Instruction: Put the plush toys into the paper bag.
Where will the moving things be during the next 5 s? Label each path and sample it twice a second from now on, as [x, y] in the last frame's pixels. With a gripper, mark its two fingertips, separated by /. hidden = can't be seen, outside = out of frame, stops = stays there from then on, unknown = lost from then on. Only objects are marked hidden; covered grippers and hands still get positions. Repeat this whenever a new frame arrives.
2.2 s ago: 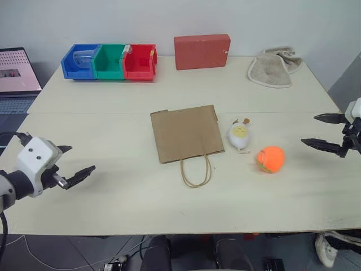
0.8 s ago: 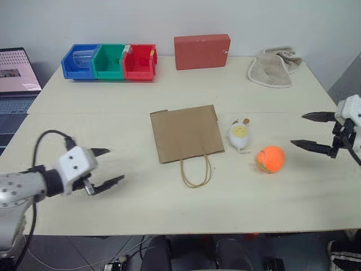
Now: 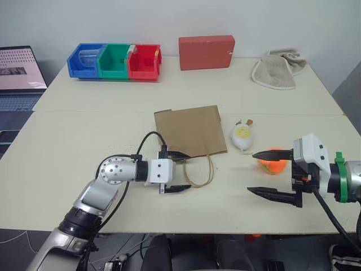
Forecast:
brown paper bag: [191, 133] [191, 132] [192, 132] [192, 132] [193, 132] [192, 132] [192, 130] [192, 128] [192, 127] [191, 125] [190, 123]
left gripper: [191, 157]/[191, 186] [193, 171]/[193, 181] [191, 170]/[191, 172] [189, 163]/[188, 172] [193, 171]/[191, 186] [199, 172]/[198, 176] [193, 146]/[194, 149] [193, 125]/[194, 127] [190, 93]/[191, 94] [189, 87]/[191, 88] [189, 88]/[191, 90]
right gripper: [252, 156]/[247, 189] [253, 156]/[248, 188] [252, 155]/[247, 187] [250, 155]/[244, 186] [249, 156]/[243, 188] [247, 156]/[241, 189] [228, 153]/[222, 175] [199, 144]/[199, 150] [189, 136]/[189, 140] [188, 133]/[188, 137] [189, 131]/[188, 135]

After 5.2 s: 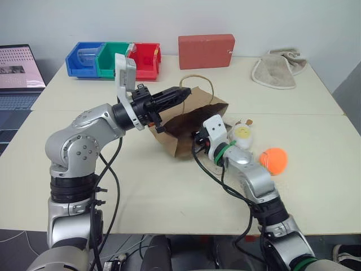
white plush toy with yellow face: [242, 136] [242, 136] [242, 136] [240, 135] [238, 138] [185, 130] [179, 130] [178, 132] stops
orange plush fruit: [274, 161] [274, 161] [273, 161] [272, 161] [272, 161] [274, 162] hidden hidden [271, 158] [257, 151] [221, 137]
left gripper: [190, 89]/[191, 91] [185, 97]/[187, 99] [183, 104]/[184, 106] [184, 103]/[185, 105] [183, 99]/[184, 102] [185, 97]/[187, 99] [183, 89]/[185, 91] stops
right gripper: [189, 130]/[188, 134] [221, 132]/[215, 146] [244, 135]/[236, 153] [245, 136]/[240, 143] [248, 137]/[248, 145] [191, 128]/[189, 134] [180, 126]/[177, 133] [218, 136]/[215, 148] [257, 146]/[252, 162] [259, 146]/[256, 159] [224, 133]/[222, 144]

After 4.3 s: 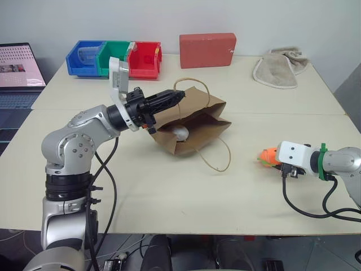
brown paper bag: [190, 121] [190, 121] [190, 121] [188, 122] [187, 123] [186, 123] [190, 125] [199, 130] [207, 135] stops
white plush toy with yellow face: [177, 133] [178, 134] [178, 134] [178, 135] [177, 136] [176, 136] [180, 137] [189, 140] [197, 144] stops
orange plush fruit: [272, 157] [235, 143] [199, 128] [194, 122] [193, 127] [193, 127] [197, 128] [205, 129] [213, 131] stops
left gripper: [184, 91]/[186, 94] [184, 90]/[185, 92] [183, 89]/[185, 91] [182, 87]/[184, 90] [182, 86]/[183, 88] [181, 85]/[183, 88] [181, 84]/[184, 87] [182, 81]/[187, 85] [183, 78]/[190, 84] [180, 89]/[191, 101] [178, 111]/[192, 128]
right gripper: [272, 151]/[270, 165] [238, 138]/[236, 150] [204, 125]/[202, 135] [201, 111]/[199, 131] [221, 115]/[212, 143] [232, 143]/[222, 157] [224, 145]/[220, 150] [231, 126]/[227, 130] [237, 107]/[235, 110] [250, 114]/[242, 126] [254, 129]/[248, 151]

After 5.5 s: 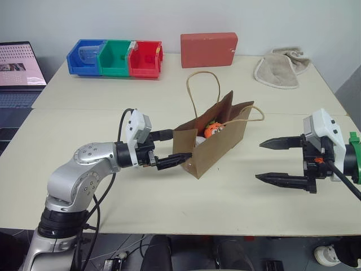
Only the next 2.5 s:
brown paper bag: [211, 136] [213, 137] [214, 137] [219, 137] [225, 138] [227, 141]
left gripper: [177, 133]/[192, 155] [185, 135]/[201, 157] [194, 133]/[206, 147] [201, 131]/[204, 134] [201, 124]/[204, 130] [197, 121]/[202, 137]
right gripper: [259, 145]/[255, 176] [254, 145]/[251, 176] [260, 142]/[254, 171] [285, 139]/[271, 166] [308, 141]/[289, 168] [307, 145]/[289, 172]

